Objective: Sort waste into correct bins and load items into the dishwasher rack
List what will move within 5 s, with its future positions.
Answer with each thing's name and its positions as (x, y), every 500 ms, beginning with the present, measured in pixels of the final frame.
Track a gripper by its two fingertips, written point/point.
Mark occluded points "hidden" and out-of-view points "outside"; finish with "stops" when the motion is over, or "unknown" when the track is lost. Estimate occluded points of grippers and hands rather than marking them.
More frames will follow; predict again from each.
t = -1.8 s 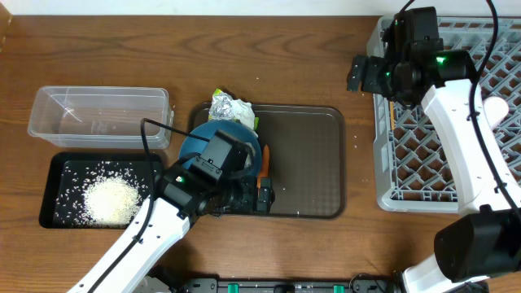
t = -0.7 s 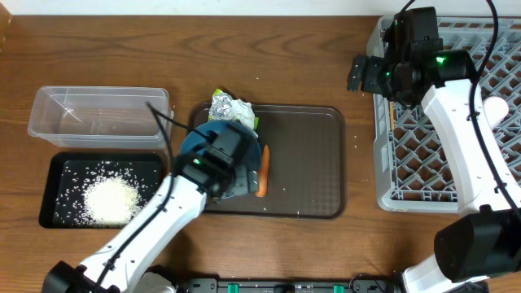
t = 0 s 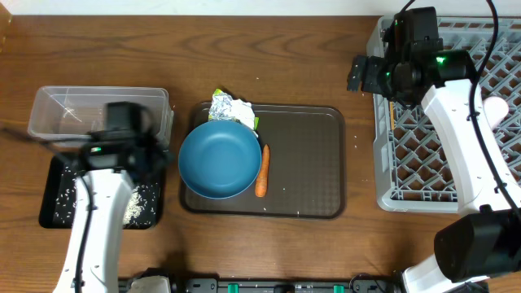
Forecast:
blue bowl: (220, 159) (220, 159) (220, 159) (220, 159) (220, 159) (220, 159) (220, 159) (220, 159) (220, 158) (228, 158) (230, 146)
orange carrot: (263, 172) (263, 172) (263, 172) (263, 172) (263, 172) (263, 172) (263, 172) (263, 172) (263, 172) (274, 177) (294, 186)
robot's left gripper: (120, 187)/(153, 158) (98, 203)/(126, 168) stops
robot's right gripper: (349, 78)/(389, 87) (349, 78)/(389, 87) (349, 78)/(389, 87) (346, 74)/(386, 83) (293, 97)/(329, 102) (231, 134)/(271, 123) (208, 174)/(238, 153) (201, 217)/(218, 191) (208, 212)/(219, 194) (212, 199)/(212, 198) (204, 187)/(204, 187)

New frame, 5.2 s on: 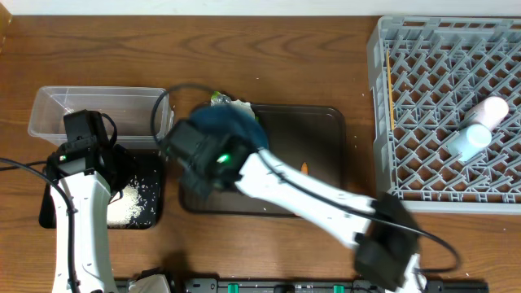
blue bowl: (229, 138) (298, 98) (366, 60) (433, 32) (430, 23) (418, 31) (416, 34) (429, 37) (436, 47) (450, 57) (453, 69)
robot's right gripper: (198, 170)/(198, 170) (255, 110)/(255, 110) (355, 51)/(355, 51) (430, 14)/(430, 14) (428, 2)/(428, 2) (424, 7)/(424, 7) (423, 13)/(423, 13) (446, 19)/(445, 22) (464, 36)/(464, 38) (492, 53)/(495, 71) outside

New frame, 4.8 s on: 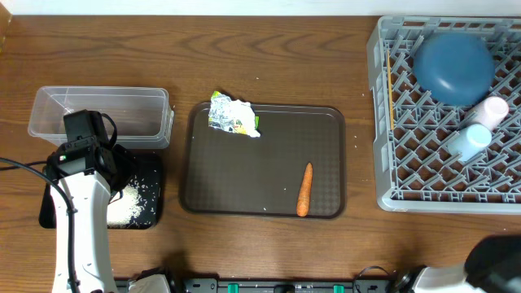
robot's left gripper: (98, 204)/(126, 169) (98, 204)/(126, 169) (98, 204)/(126, 169) (98, 204)/(126, 169) (98, 204)/(126, 169) (98, 204)/(126, 169) (121, 215)/(145, 177) (198, 206)/(231, 182) (245, 200)/(286, 196) (268, 192)/(307, 193) (274, 188)/(312, 189)
robot's right gripper: outside (464, 43)/(486, 71) (336, 110)/(379, 123) (331, 113)/(376, 123) (337, 112)/(382, 122) stops

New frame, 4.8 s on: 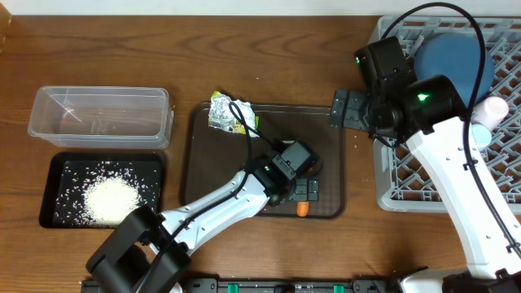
orange carrot: (304, 190) (304, 190) (303, 190) (300, 190) (295, 190) (293, 189) (274, 178) (206, 172) (116, 176) (91, 186) (104, 190)
robot's left gripper: (274, 187)/(312, 188) (276, 194)/(314, 195) (277, 192)/(310, 193) (276, 191)/(300, 193) (275, 191)/(292, 192) (277, 190)/(288, 190) (266, 183)/(275, 183) (193, 162)/(201, 157) (108, 178)/(114, 167) (90, 189)/(94, 178) (94, 193)/(99, 178)

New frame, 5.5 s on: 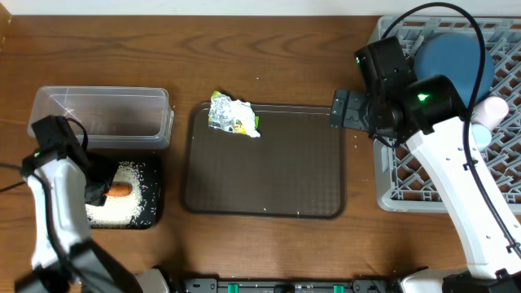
robot's left gripper: (104, 194)/(112, 174) (144, 197)/(165, 167) (137, 211)/(166, 177) (145, 210)/(173, 177) (202, 173)/(236, 156) (219, 111)/(253, 99) (233, 114)/(267, 108) (223, 114)/(257, 109) (225, 116)/(253, 111) (226, 119)/(251, 114) (232, 117)/(246, 114)

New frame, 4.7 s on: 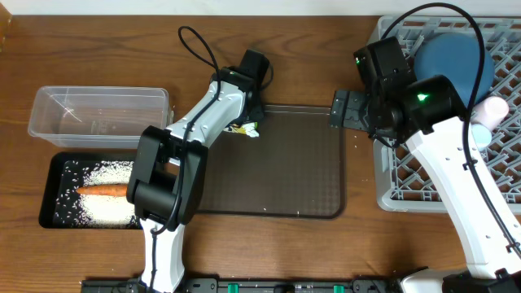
crumpled white napkin: (243, 116) (239, 116) (204, 105) (169, 93) (137, 90) (132, 108) (135, 119) stops
robot's left gripper: (227, 119)/(250, 114) (236, 116)/(243, 115) (235, 97)/(236, 97) (180, 82)/(181, 82) (121, 86)/(121, 85) (96, 112)/(116, 90) (153, 106)/(176, 88) (201, 110)/(229, 93) (211, 121)/(236, 105) (213, 130)/(236, 113) (223, 126)/(224, 126)

